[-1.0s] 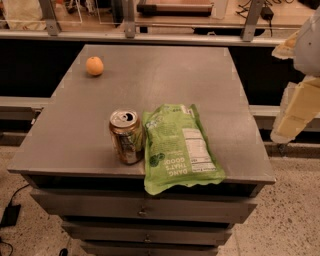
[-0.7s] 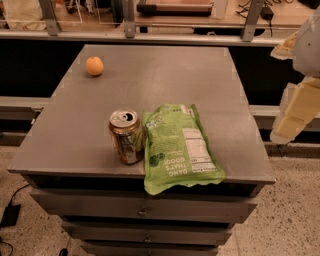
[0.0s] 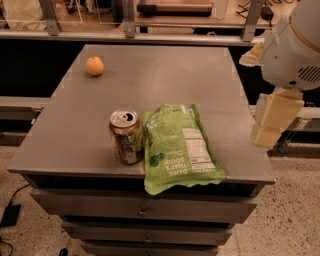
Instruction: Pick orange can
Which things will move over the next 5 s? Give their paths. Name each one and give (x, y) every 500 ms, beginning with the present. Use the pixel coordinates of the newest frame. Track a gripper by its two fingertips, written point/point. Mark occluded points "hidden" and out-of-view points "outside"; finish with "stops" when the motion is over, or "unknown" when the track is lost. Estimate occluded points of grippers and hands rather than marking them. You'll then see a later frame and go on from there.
orange soda can: (127, 136) (127, 136) (127, 136) (127, 136) (127, 136) (127, 136) (127, 136) (127, 136) (127, 136) (125, 133) (123, 122)
white gripper with yellow fingers: (260, 148)/(242, 62) (250, 145)/(232, 61) (217, 135)/(202, 56) (175, 136)/(160, 69) (148, 141)/(131, 81) (133, 149)/(112, 88) (130, 153)/(107, 90) (130, 149)/(112, 99) (130, 146)/(116, 108) (127, 140)/(117, 110) (127, 131)/(115, 97)

